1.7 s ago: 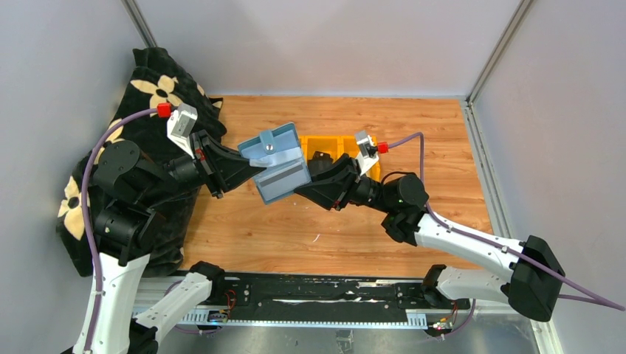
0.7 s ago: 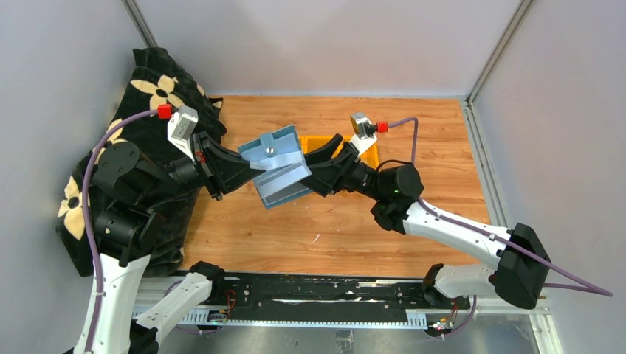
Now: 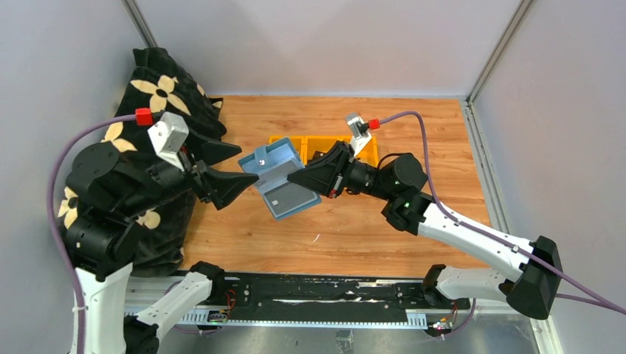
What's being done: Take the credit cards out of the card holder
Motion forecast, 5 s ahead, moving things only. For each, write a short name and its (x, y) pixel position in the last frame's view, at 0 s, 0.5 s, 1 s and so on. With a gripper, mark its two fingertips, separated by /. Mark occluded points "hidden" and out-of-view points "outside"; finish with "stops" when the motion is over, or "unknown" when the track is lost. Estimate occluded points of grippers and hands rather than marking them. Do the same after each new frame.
blue card holder: (280, 178) (282, 185) (285, 196) (288, 202) (289, 203) (288, 200) (284, 180) (280, 160) (274, 145) stops
white credit card: (278, 173) (275, 180) (275, 188) (276, 194) (277, 195) (275, 193) (275, 175) (271, 157) (264, 143) stops
black credit card: (290, 198) (292, 205) (296, 214) (299, 218) (299, 218) (299, 215) (297, 194) (295, 169) (290, 149) stops
robot's left gripper: (243, 146)/(259, 173) (261, 167)/(271, 188) (258, 167)/(271, 195) (265, 182)/(275, 206) (276, 198)/(276, 204) (277, 195)/(278, 200) (280, 184)/(281, 185) (273, 152)/(274, 152) stops
robot's right gripper: (288, 175)/(288, 174) (284, 183)/(284, 182) (285, 196)/(285, 196) (287, 203)/(286, 202) (287, 203)/(287, 202) (285, 203)/(285, 202) (286, 183)/(286, 176) (310, 148)/(316, 140) (283, 160)/(283, 157) (273, 160)/(272, 158) (268, 158)/(268, 158)

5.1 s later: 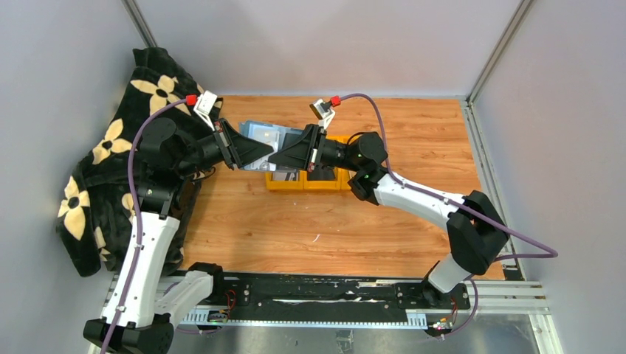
blue card holder: (275, 148) (276, 149) (278, 150) (278, 150) (277, 149) (274, 146) (261, 139) (258, 141) stops
white credit card: (264, 146) (266, 148) (274, 150) (275, 150) (276, 151) (284, 152) (303, 141) (299, 142) (296, 159) (292, 170) (287, 172)
black credit card: (291, 151) (292, 152) (297, 153) (298, 153) (298, 153) (297, 150) (284, 138) (282, 140) stops
robot's left gripper: (272, 147)/(273, 148) (274, 148)/(275, 148) (275, 149)/(275, 149) (274, 148)/(275, 149) (274, 148)/(274, 149) (272, 146)/(272, 146) (257, 135)/(258, 135) (257, 138)/(258, 139) stops
robot's right gripper: (268, 158)/(268, 158) (270, 158)/(270, 158) (277, 161)/(277, 161) (280, 158)/(279, 158) (285, 150)/(285, 150) (293, 153)/(293, 153) (318, 139)/(318, 139) (312, 139)/(312, 139) (287, 155)/(287, 155) (281, 160)/(281, 160) (281, 147)/(298, 145)

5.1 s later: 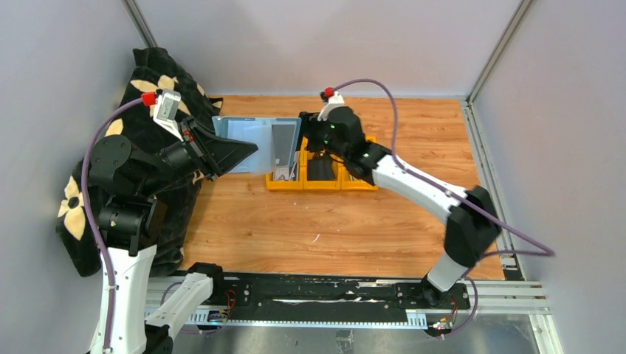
blue card holder: (257, 145) (261, 145) (262, 149) (263, 149) (264, 149) (265, 150) (260, 153) (255, 157) (259, 163) (275, 163) (269, 161)
black credit card: (283, 145) (286, 147) (289, 151) (290, 152) (290, 153) (289, 155) (280, 156) (268, 159) (257, 168) (263, 166) (256, 164)
robot's left gripper: (256, 141)/(256, 142) (258, 143)/(258, 144) (260, 146)/(260, 148) (260, 146)/(261, 147) (260, 146)/(261, 147) (261, 146)/(261, 147) (247, 139)/(263, 156) (243, 150)/(263, 170) (251, 163)/(260, 172) (253, 155)/(263, 168) (259, 161)/(266, 169)
robot's right gripper: (284, 136)/(303, 134) (301, 162)/(301, 153) (309, 155)/(303, 147) (302, 152)/(301, 151) (295, 158)/(293, 153) (289, 163)/(287, 157) (275, 155)/(275, 155) (276, 163)/(276, 163) (283, 165)/(283, 165) (291, 169)/(291, 169) (289, 169)/(289, 169)

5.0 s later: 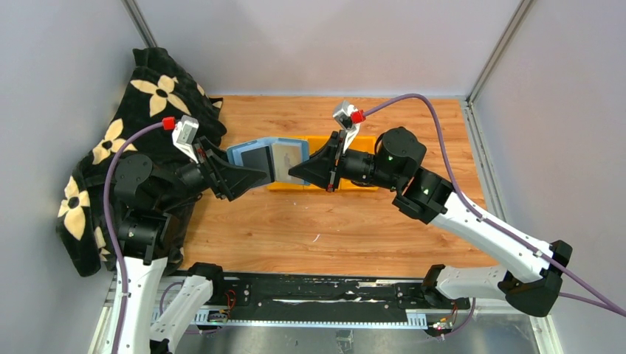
black credit card: (256, 164) (258, 165) (260, 164) (260, 160) (263, 160) (265, 161) (266, 162) (271, 164) (273, 163) (276, 161) (304, 154)
robot's left gripper: (259, 160)/(266, 170) (263, 156)/(265, 160) (261, 157)/(262, 158) (263, 153)/(263, 154) (267, 155)/(267, 156) (268, 155)/(268, 156) (268, 155)/(268, 156) (269, 159)/(269, 159) (268, 157)/(269, 157) stops
robot's right gripper: (290, 169)/(290, 169) (293, 168)/(293, 168) (293, 170)/(293, 167) (326, 142)/(326, 134) (292, 159)/(290, 153) (279, 167)/(276, 163) (273, 163)/(273, 163) (280, 167)/(280, 167) (283, 168)/(280, 166) (275, 160)/(275, 160) (311, 151)/(311, 151)

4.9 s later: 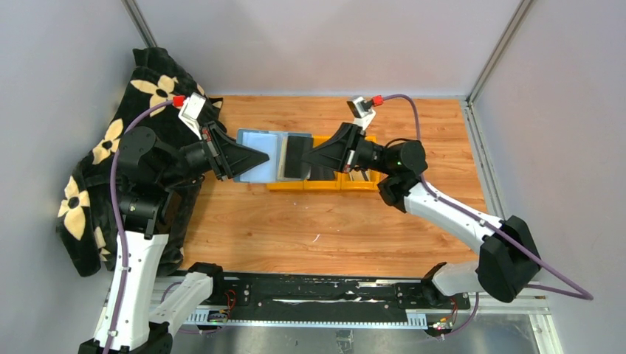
black credit card: (298, 156) (339, 140) (330, 147) (326, 156) (323, 164) (322, 166) hidden hidden hidden hidden hidden
robot's right gripper: (302, 155)/(302, 155) (342, 140)/(342, 140) (331, 147)/(331, 147) (317, 157)/(317, 157) (314, 158)/(320, 158) (306, 129)/(324, 129) (317, 168)/(318, 158) (308, 176)/(305, 169) (304, 175)/(302, 170) (298, 179)/(295, 170) (291, 178)/(287, 168)

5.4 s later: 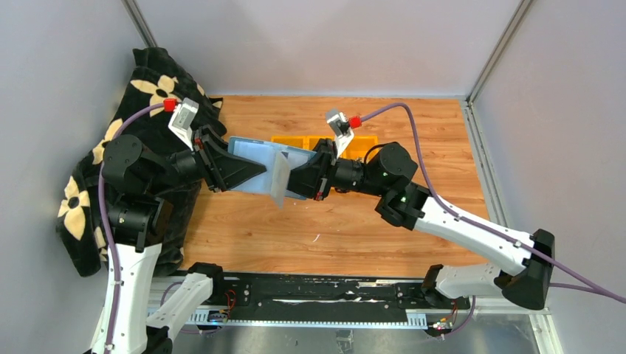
blue card holder: (271, 168) (269, 164) (271, 168) (276, 172) (284, 169) (287, 163) (288, 161) (285, 161) (281, 161) (282, 157) (282, 153)
robot's left gripper: (264, 158)/(266, 164) (255, 154)/(265, 174) (251, 158)/(265, 177) (258, 163)/(265, 176) (260, 163)/(266, 173) (263, 168)/(271, 181) (266, 166)/(270, 175) (263, 160)/(267, 167) (263, 160)/(264, 162) (262, 160)/(263, 161) (266, 154)/(267, 155)
robot's right gripper: (271, 179)/(271, 178) (278, 168)/(278, 168) (285, 166)/(285, 165) (288, 175)/(288, 175) (289, 177)/(289, 176) (289, 172)/(290, 171) (290, 171)/(290, 170) (286, 171)/(286, 171) (282, 171)/(282, 170) (290, 162)/(293, 158) (324, 138)/(325, 134)

